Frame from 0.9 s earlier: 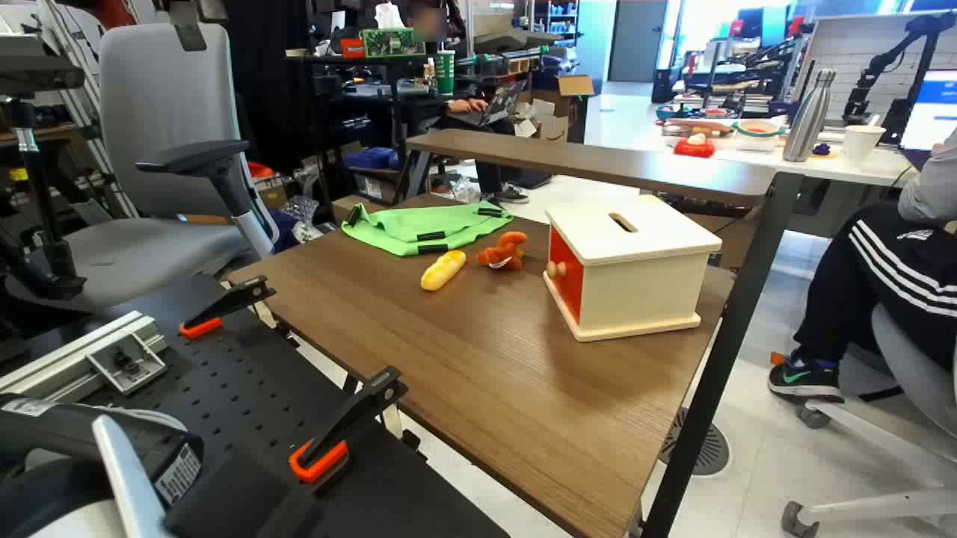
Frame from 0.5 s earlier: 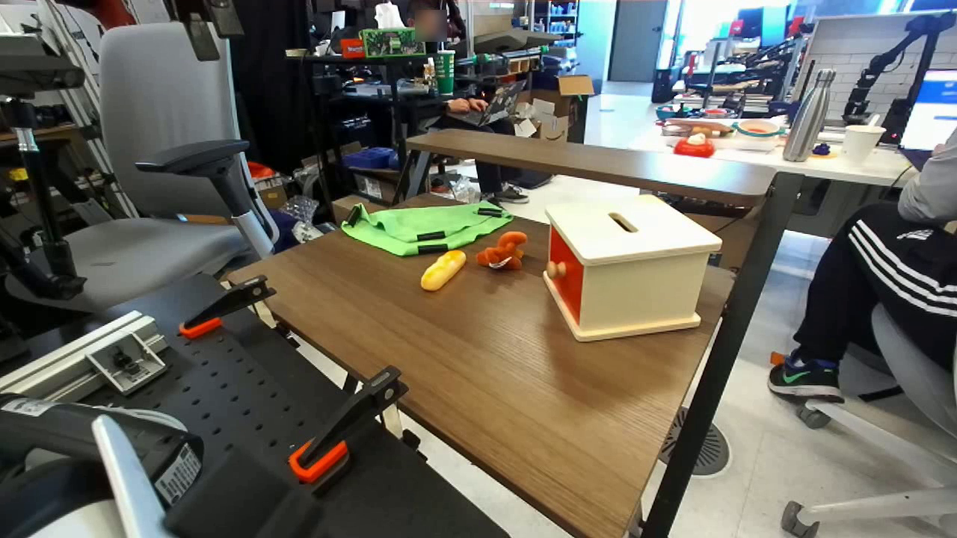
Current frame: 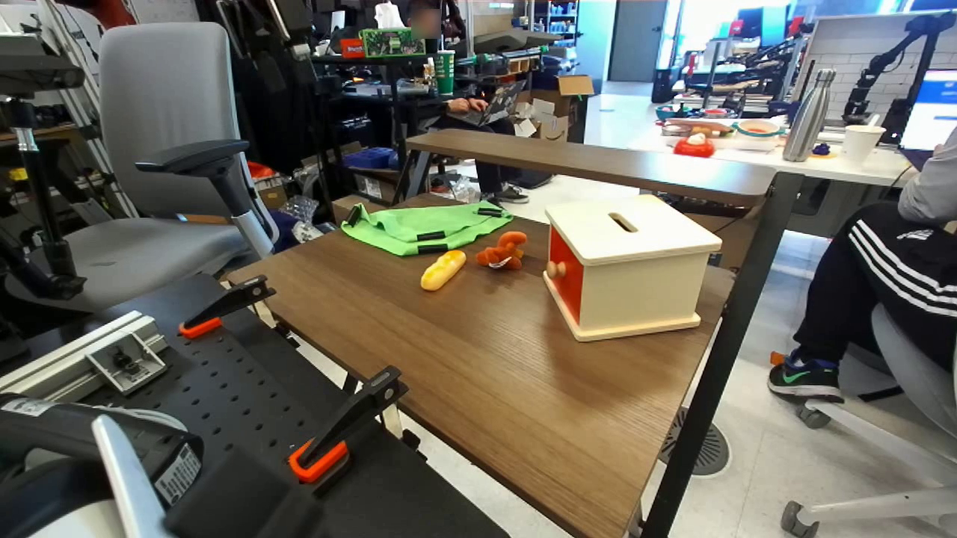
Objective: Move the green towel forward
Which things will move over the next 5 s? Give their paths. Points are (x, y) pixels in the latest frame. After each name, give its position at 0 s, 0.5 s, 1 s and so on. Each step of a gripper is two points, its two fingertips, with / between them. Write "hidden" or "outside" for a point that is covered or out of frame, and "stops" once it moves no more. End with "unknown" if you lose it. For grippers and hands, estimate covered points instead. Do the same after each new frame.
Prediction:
green towel: (423, 227) (423, 227) (423, 227) (423, 227) (423, 227) (421, 228) (419, 229) (396, 242) (374, 255) (356, 269) (352, 273)
gripper: (308, 81)/(279, 88) (371, 123)/(338, 121) (410, 164)/(379, 156) (421, 197)/(392, 184) (429, 218)/(401, 206) (431, 236)/(403, 225) (426, 239)/(398, 229) (407, 247)/(377, 237) (384, 265)/(350, 257) (368, 281)/(330, 276) (364, 275)/(325, 271)

